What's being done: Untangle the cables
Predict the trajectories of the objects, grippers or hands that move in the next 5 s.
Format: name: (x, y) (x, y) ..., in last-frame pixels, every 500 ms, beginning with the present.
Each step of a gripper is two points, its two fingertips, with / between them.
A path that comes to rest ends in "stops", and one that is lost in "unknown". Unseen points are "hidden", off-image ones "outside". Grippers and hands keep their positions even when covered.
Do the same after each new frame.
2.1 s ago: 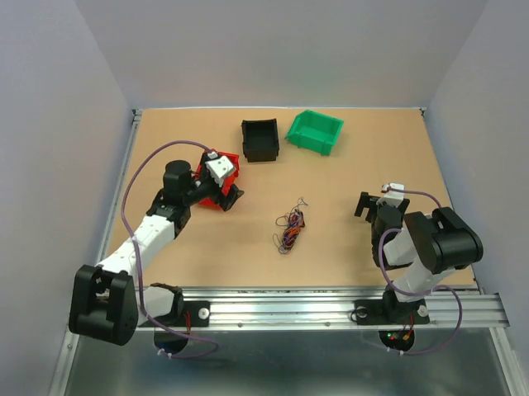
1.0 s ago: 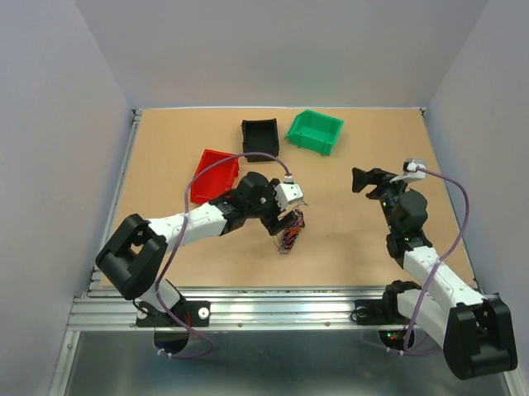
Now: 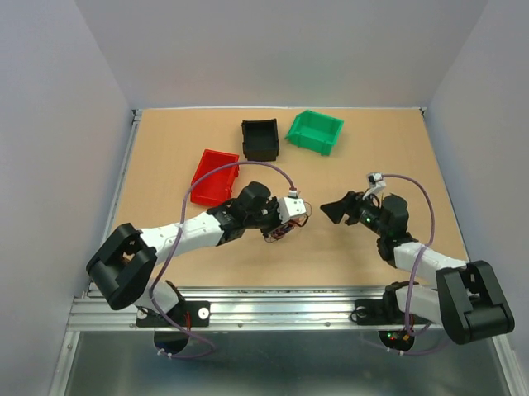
tangle of thin orange and purple wires: (287, 225) (283, 223) (280, 219) (284, 208) (322, 221) (310, 218) (298, 209) (301, 211) (301, 210) (304, 196) (286, 204)
flat black cable: (289, 224) (286, 222) (284, 217) (288, 207) (328, 216) (315, 217) (301, 208) (302, 208) (303, 208) (308, 192) (286, 205)
thin pale blue wire: (287, 224) (284, 221) (281, 217) (284, 206) (320, 219) (307, 215) (295, 205) (298, 209) (299, 209) (300, 196) (283, 203)
robot's left gripper: (286, 223)/(286, 223) (282, 224)/(282, 224) (281, 221)/(281, 221) (273, 197)/(274, 199) (253, 184)/(253, 184) (273, 201)/(280, 221) (278, 197)/(286, 217) (293, 201)/(299, 220) (297, 206)/(297, 206) (282, 186)/(282, 186) (276, 184)/(276, 184)
robot's right gripper: (319, 206)/(332, 204) (289, 231)/(297, 221) (283, 224)/(283, 224) (290, 201)/(290, 201) (322, 201)/(322, 201) (312, 206)/(312, 206) (305, 200)/(305, 200) (303, 199)/(303, 199) (306, 197)/(306, 197) (351, 186)/(351, 186) (340, 198)/(353, 197)

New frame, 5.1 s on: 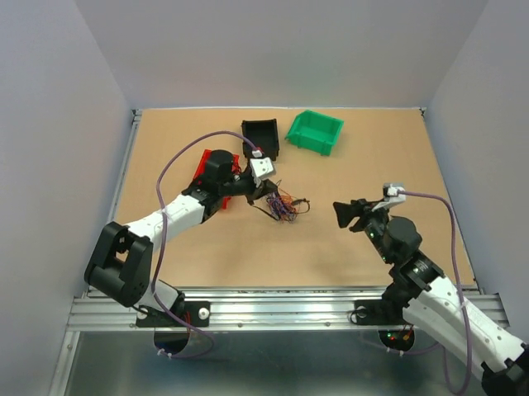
tangle of thin orange and purple wires: (283, 205) (283, 204) (283, 204) (287, 202) (292, 197) (295, 199) (298, 203) (306, 201) (298, 199) (269, 213) (265, 230)
flat black cable: (283, 207) (280, 205) (280, 206) (285, 202) (292, 195) (294, 197) (297, 198) (310, 198) (312, 203) (287, 222) (280, 232)
thin pale blue wire: (281, 204) (282, 204) (281, 204) (283, 200) (287, 195) (290, 197) (293, 202) (296, 201) (286, 197) (265, 206) (264, 220)
robot's left gripper: (277, 188)/(277, 188) (281, 203)/(281, 203) (281, 206)/(281, 206) (273, 190)/(278, 209) (283, 207)/(286, 228) (287, 198)/(293, 223) (293, 208)/(294, 210) (283, 203)/(283, 203) (243, 168)/(243, 168) (260, 187)/(260, 187) (267, 198)/(267, 198)
robot's right gripper: (332, 203)/(347, 201) (296, 224)/(310, 218) (283, 204)/(294, 200) (293, 196)/(293, 196) (302, 186)/(302, 186) (302, 189)/(302, 189) (301, 189)/(301, 189) (337, 185)/(337, 185) (380, 195)/(380, 195) (337, 203)/(356, 200) (287, 235)/(298, 221)

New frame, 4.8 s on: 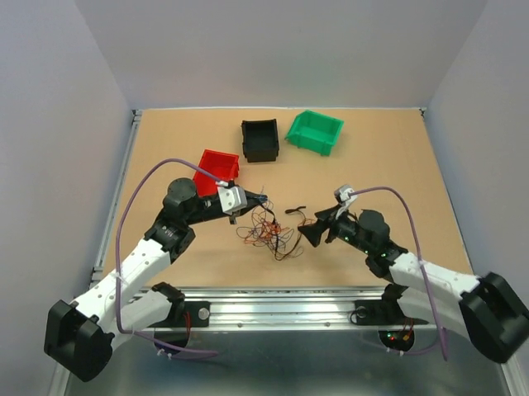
tangle of thin orange and purple wires: (266, 231) (263, 227) (260, 223) (258, 221) (266, 213) (301, 200) (318, 208) (294, 214) stops
flat black cable: (281, 233) (279, 230) (276, 228) (272, 228) (275, 218) (293, 196) (306, 194) (297, 212) (299, 214) stops
thin pale blue wire: (264, 221) (262, 217) (259, 214) (258, 212) (265, 205) (292, 192) (306, 198) (287, 207) stops
robot's left gripper: (267, 197)/(267, 197) (267, 198)/(267, 198) (258, 182)/(258, 182) (263, 188)/(263, 188) (262, 188)/(262, 188) (235, 160)/(235, 160) (239, 163)/(239, 163) (269, 187)/(269, 187) (279, 199)/(279, 199) (278, 199)/(278, 199) (266, 180)/(274, 201)
robot's right gripper: (297, 228)/(311, 215) (269, 233)/(271, 228) (282, 212)/(285, 209) (274, 237)/(285, 219) (273, 219)/(273, 219) (338, 198)/(338, 198) (372, 208)/(372, 208) (315, 222)/(333, 214) (286, 234)/(296, 219) (283, 217)/(284, 216) (291, 207)/(291, 207)

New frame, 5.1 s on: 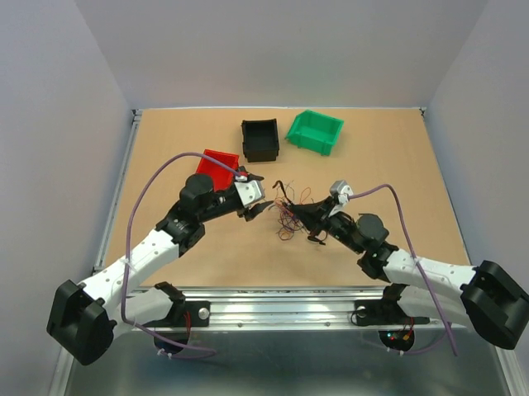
tangle of thin orange and purple wires: (294, 214) (292, 214) (292, 215) (293, 216) (305, 216) (297, 217) (282, 217) (273, 211) (287, 208) (316, 208) (319, 210)
flat black cable: (301, 215) (299, 215) (302, 213) (303, 205) (329, 210) (321, 216) (302, 221) (295, 218) (310, 219) (325, 217) (327, 219)
thin pale blue wire: (288, 211) (287, 210) (287, 210) (286, 202) (281, 182) (283, 170) (281, 151) (258, 89) (195, 43) (226, 66) (213, 103)
robot's left gripper: (264, 178)/(273, 200) (266, 181)/(275, 204) (275, 194)/(277, 201) (259, 176)/(259, 176) (235, 154)/(235, 154) (259, 143)/(259, 143) (277, 149)/(277, 149) (253, 60)/(253, 60) outside (207, 40)/(207, 40) (193, 76)/(193, 76)
robot's right gripper: (290, 206)/(290, 206) (287, 207)/(287, 207) (292, 202)/(292, 202) (304, 203)/(304, 203) (345, 201)/(345, 201) (306, 220)/(326, 212) (275, 213)/(290, 196) (268, 202)/(274, 196) (298, 206)/(299, 206) (333, 195)/(333, 195) (338, 198)/(338, 198)

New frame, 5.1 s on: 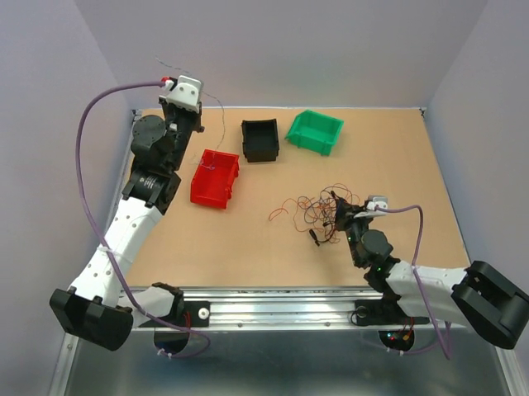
tangle of thin orange and purple wires: (319, 211) (319, 211) (319, 211) (319, 211) (318, 211) (317, 212) (312, 214) (285, 206) (259, 197) stops
flat black cable: (327, 219) (327, 219) (327, 219) (327, 220) (327, 220) (325, 220) (319, 221) (287, 210) (262, 199) stops
thin pale blue wire: (208, 113) (205, 143) (211, 159) (210, 161) stops
robot's left gripper: (197, 89)/(197, 89) (189, 116)/(189, 116) (198, 133)/(198, 133) (192, 126)/(192, 126) (187, 110)/(187, 110) (182, 138)/(182, 138) (186, 140)/(186, 140) (184, 141)/(184, 141) stops
robot's right gripper: (338, 199)/(338, 199) (338, 201)/(338, 201) (337, 201)/(337, 201) (334, 205)/(334, 205) (333, 205)/(333, 205) (333, 203)/(333, 203) (300, 208)/(315, 203) (246, 187)/(259, 178) (295, 187)/(305, 184) (240, 190)/(251, 181) (218, 180)/(228, 171)

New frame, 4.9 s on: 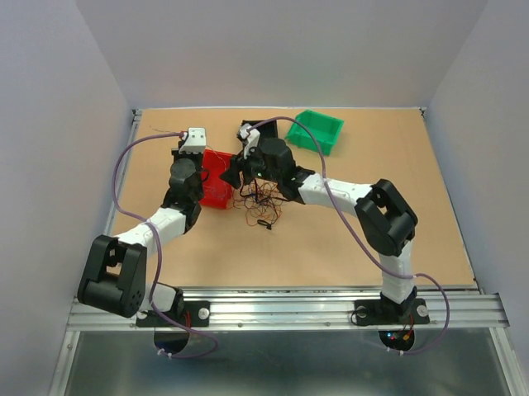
thin pale blue wire: (207, 161) (207, 162) (210, 164) (215, 168) (217, 172) stops
robot's left gripper: (183, 144)/(183, 144) (185, 145)/(185, 145) (199, 145)/(199, 145) (215, 157)/(215, 157) (214, 164)/(214, 164) (212, 163)/(212, 163) (213, 160)/(222, 164) (210, 161)/(220, 166) (211, 161)/(223, 166) (217, 165)/(217, 165) (214, 165)/(214, 165)
robot's right gripper: (219, 177)/(228, 167) (222, 178)/(222, 178) (215, 172)/(215, 172) (212, 165)/(212, 165) (216, 166)/(217, 166) (216, 171)/(216, 171) (215, 173)/(215, 173) (215, 172)/(215, 172) (215, 173)/(215, 173) (213, 179)/(215, 175) (220, 182)/(228, 172)

